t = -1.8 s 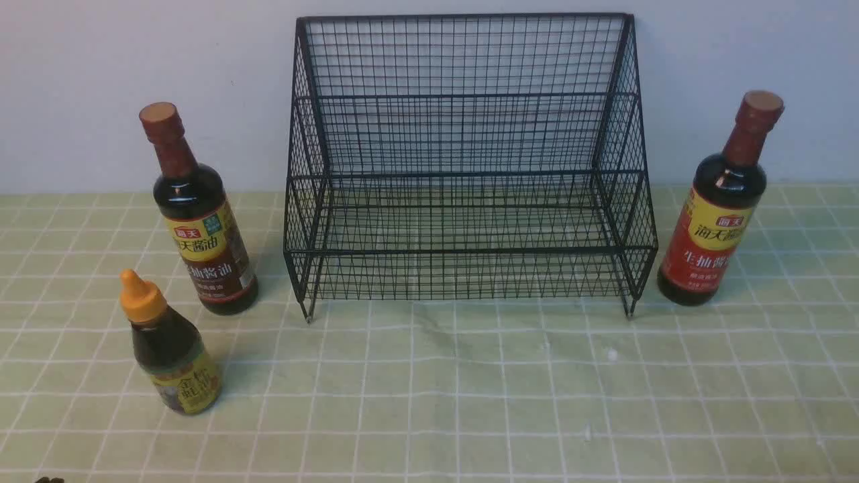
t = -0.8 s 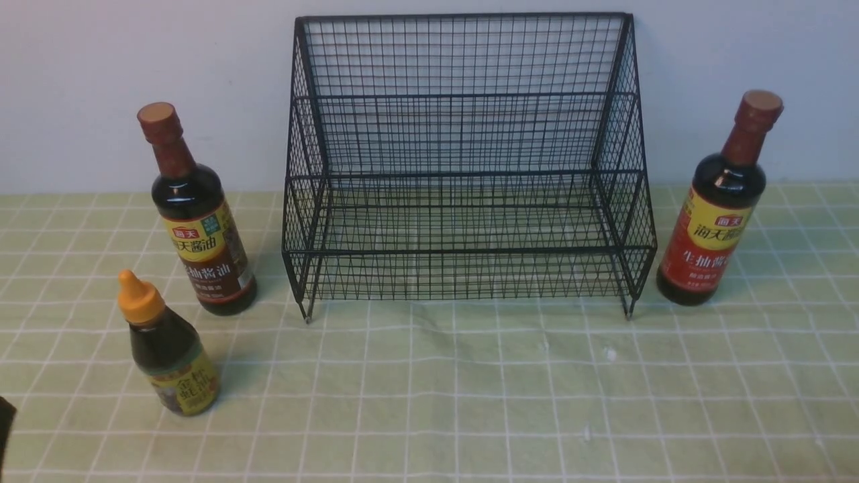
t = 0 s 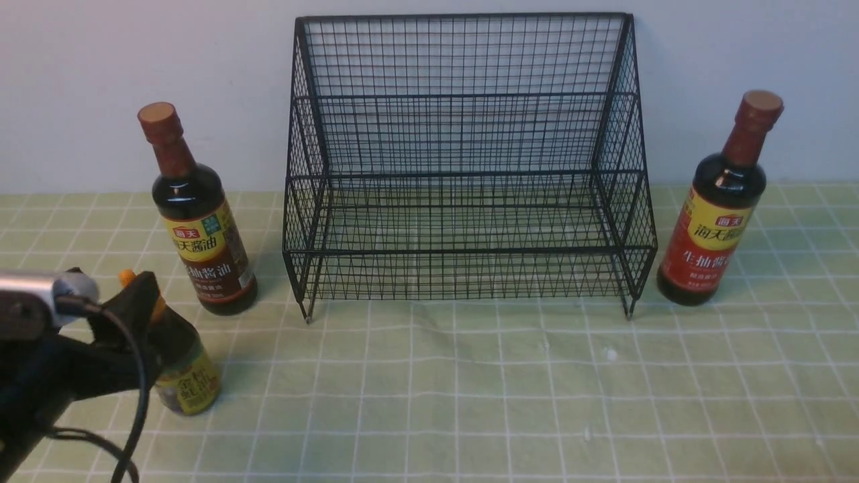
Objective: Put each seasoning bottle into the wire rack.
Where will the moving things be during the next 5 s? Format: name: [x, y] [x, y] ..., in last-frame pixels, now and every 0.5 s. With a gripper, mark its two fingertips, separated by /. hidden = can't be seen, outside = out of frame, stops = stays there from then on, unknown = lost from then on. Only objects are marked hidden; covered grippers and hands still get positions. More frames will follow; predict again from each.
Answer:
small sauce bottle with orange cap: [172, 347] [172, 347] [238, 277] [305, 206] [352, 185] [368, 217] stops
tall soy sauce bottle with brown label: [197, 216] [197, 216] [197, 216] [197, 216] [197, 216] [197, 216] [197, 216] [197, 216] [197, 216] [176, 177] [195, 69]
robot's left gripper: [61, 266]/[125, 271] [120, 253]/[170, 252] [143, 156]/[177, 164] outside [350, 61]/[376, 69] [360, 98]/[397, 110] outside outside/[132, 2] [147, 84]/[195, 90] [165, 94]/[195, 99] outside

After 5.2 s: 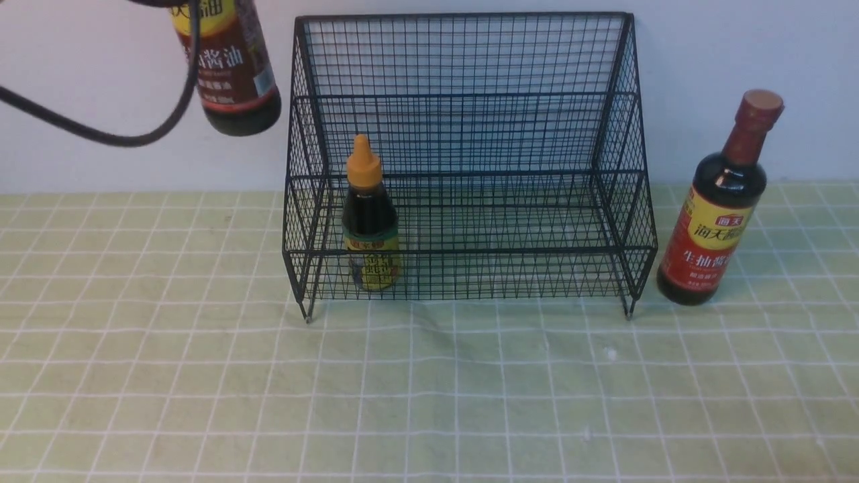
tall soy sauce bottle with brown label: [217, 13] [310, 52] [331, 102] [356, 136] [367, 138] [378, 140] stops

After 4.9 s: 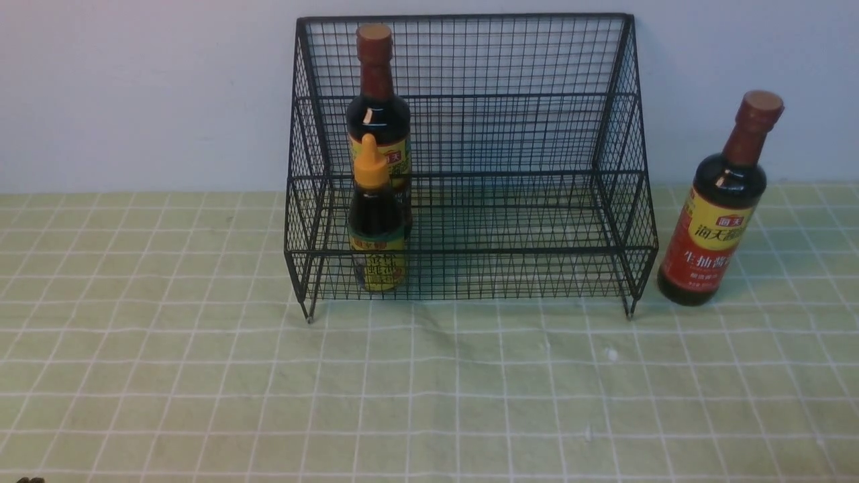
tall soy sauce bottle with red label: [719, 207] [719, 207] [719, 207] [719, 207] [719, 207] [719, 207] [741, 174] [795, 92] [715, 19] [636, 39] [589, 98]
robot's right gripper: outside outside outside outside outside [814, 57]/outside [738, 126]/[791, 127] [789, 49]/[829, 41] outside outside [599, 5]/[627, 5]

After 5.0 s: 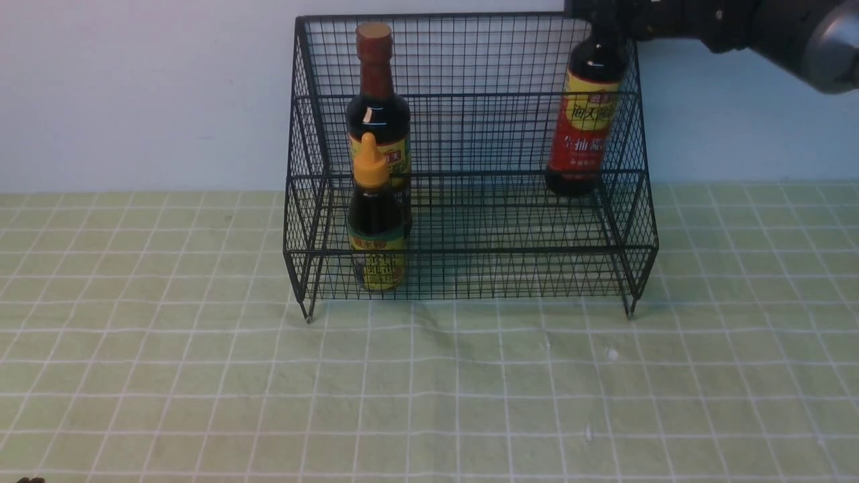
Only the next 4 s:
robot's right gripper: [599, 5]/[627, 5] outside outside outside outside outside outside stops

